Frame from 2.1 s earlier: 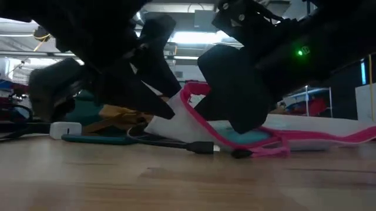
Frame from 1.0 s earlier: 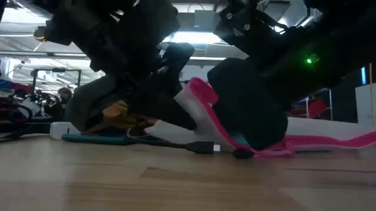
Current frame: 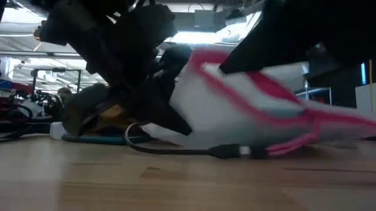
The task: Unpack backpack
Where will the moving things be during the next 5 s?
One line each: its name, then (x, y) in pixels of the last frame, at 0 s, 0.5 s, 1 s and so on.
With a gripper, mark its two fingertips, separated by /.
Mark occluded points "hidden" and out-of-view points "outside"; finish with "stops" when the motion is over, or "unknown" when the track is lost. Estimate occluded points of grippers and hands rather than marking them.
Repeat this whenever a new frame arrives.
white mesh pouch with pink zipper: (258, 111) (269, 113) (276, 123) (276, 123) (276, 125) (274, 127) (273, 128) (272, 130) (270, 131) stops
teal calculator: (264, 120) (281, 128) (287, 134) (282, 132) (281, 132) (274, 132) (272, 132) (269, 132) (266, 132) (263, 132) (261, 133)
black USB cable: (185, 151) (198, 153) (195, 151) (188, 146) (187, 146) (180, 145) (178, 145) stops
left gripper: (190, 132)/(178, 114) (184, 140)/(176, 125) (186, 134)/(179, 123) (190, 121)/(184, 113) (192, 120)/(186, 113) (193, 120)/(187, 113) (192, 125)/(186, 113) (187, 132)/(190, 109) (188, 128)/(201, 107) (190, 131)/(200, 115) (189, 138)/(191, 122)
right gripper: (220, 70)/(226, 64) (249, 40)/(254, 34) (257, 57)/(262, 51) (307, 118)/(307, 111) (336, 139)/(327, 129) (297, 156)/(293, 150) (292, 158)/(288, 153) (289, 157)/(285, 152) (285, 157)/(281, 152) stops

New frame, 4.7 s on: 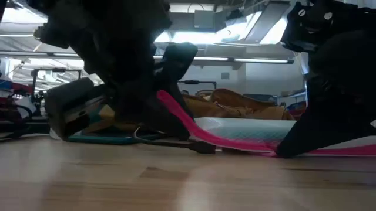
teal calculator: (261, 132) (261, 133) (263, 134) (267, 134) (272, 133) (273, 133) (275, 136) (276, 137) (276, 137) (276, 137) (274, 133)
left gripper: (189, 138)/(194, 121) (189, 138)/(189, 123) (185, 138)/(182, 125) (179, 139)/(177, 126) stops
right gripper: (280, 156)/(276, 151) (284, 157)/(281, 152) (302, 158)/(298, 152) outside outside outside outside outside (342, 137)/(334, 129) (328, 162)/(321, 154) (301, 145)/(298, 139)

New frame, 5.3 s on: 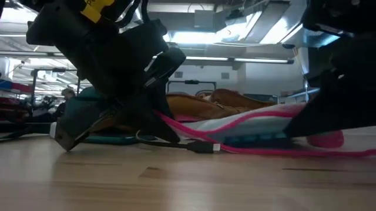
white mesh pouch with pink zipper: (270, 130) (268, 127) (266, 124) (264, 121) (266, 122) (266, 120) (264, 120) stops
left gripper: (179, 141)/(176, 127) (185, 133)/(185, 115) (192, 124)/(194, 104) (198, 116)/(203, 93) (202, 114)/(198, 97) (204, 99)/(198, 84) stops
right gripper: (286, 134)/(284, 130) (280, 127)/(278, 122) (274, 119)/(273, 114) (268, 111)/(267, 106) (264, 110)/(263, 104) (247, 138)/(254, 124) (239, 146)/(247, 124) (242, 142)/(249, 119) (246, 138)/(251, 115) (251, 138)/(254, 113) (263, 147)/(264, 123)

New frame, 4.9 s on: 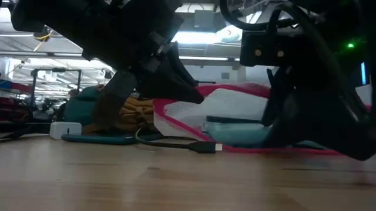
white mesh pouch with pink zipper: (261, 118) (264, 118) (258, 116) (252, 112) (248, 108) (248, 109) (250, 111) (252, 113) (254, 115) (255, 116) (253, 120)
teal calculator: (267, 135) (269, 135) (259, 125) (250, 117) (248, 116) (248, 117) (249, 116) (251, 115) (241, 89) (200, 42) (96, 60)
black USB cable: (178, 145) (178, 145) (178, 145) (179, 146) (182, 147) (182, 147) (183, 147) (184, 147) (184, 147) (183, 146) (181, 139)
small purple correction tape: hidden hidden hidden hidden (208, 137) (205, 136) (201, 136) (196, 135) (194, 135) stops
left gripper: (203, 100)/(197, 85) (204, 100)/(198, 85) (203, 103)/(198, 88) (202, 103)/(200, 89) (204, 99)/(211, 82) (216, 108)/(221, 88) (216, 111)/(216, 91) (217, 114)/(211, 95) (202, 93)/(196, 75) (153, 47)/(150, 33) (52, 52)/(50, 37)
right gripper: (261, 147)/(263, 123) (271, 148)/(271, 123) (260, 127)/(262, 102) (250, 109)/(253, 86) (244, 106)/(248, 85) (246, 103)/(249, 83) (252, 84)/(252, 70) (258, 64)/(255, 56) (268, 56)/(265, 52) (282, 66)/(280, 60) (281, 71)/(277, 67)

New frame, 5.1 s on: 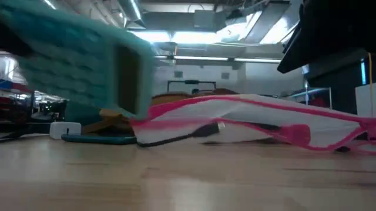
white mesh pouch with pink zipper: (253, 121) (253, 125) (253, 125) (253, 125) (253, 125) (253, 125) (256, 125) (256, 118) (255, 112) (253, 113) (244, 114)
teal calculator: (75, 63) (30, 49) (45, 98) (48, 129) (50, 138) stops
black USB cable: (181, 137) (184, 147) stops
small purple correction tape: (194, 132) (194, 135) (194, 135) (194, 135) (194, 135) (195, 136) (199, 136) stops
left gripper: (32, 53)/(29, 38) outside outside (13, 73)/(32, 57) (89, 58)/(114, 47) (181, 105)/(192, 88) (195, 120)/(197, 104) (200, 99)/(198, 89) (203, 74)/(199, 66) (202, 76)/(197, 68) (196, 85)/(191, 74)
right gripper: (281, 72)/(277, 68) (280, 72)/(276, 68) (279, 72)/(275, 68) (277, 71)/(273, 67) (272, 68)/(268, 64) (270, 69)/(266, 64) (262, 71)/(258, 66) (250, 70)/(245, 65) (226, 110)/(223, 105) (208, 133)/(211, 124) (198, 132)/(205, 124)

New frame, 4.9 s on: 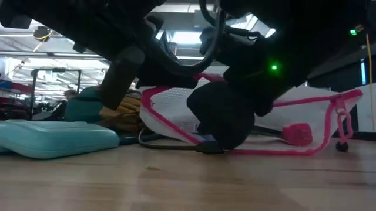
white mesh pouch with pink zipper: (248, 114) (233, 114) (236, 115) (247, 117) (244, 118) (236, 118) (234, 119) (235, 119) (233, 120) (244, 118) (246, 118)
small purple correction tape: (201, 135) hidden hidden (199, 134) (198, 134) (196, 135) (193, 134) (193, 134) (193, 134) (192, 124) (196, 132)
left gripper: (197, 84)/(193, 74) (193, 86)/(187, 74) (190, 90)/(184, 77) (189, 93)/(182, 80) stops
right gripper: (199, 131)/(206, 123) (196, 135)/(204, 126) (200, 121)/(204, 113) (207, 102)/(205, 98) (206, 113)/(206, 107) (194, 126)/(201, 118) (183, 127)/(198, 121) (183, 133)/(198, 124) (190, 141)/(195, 132) (193, 117)/(199, 113) (222, 68)/(220, 64)

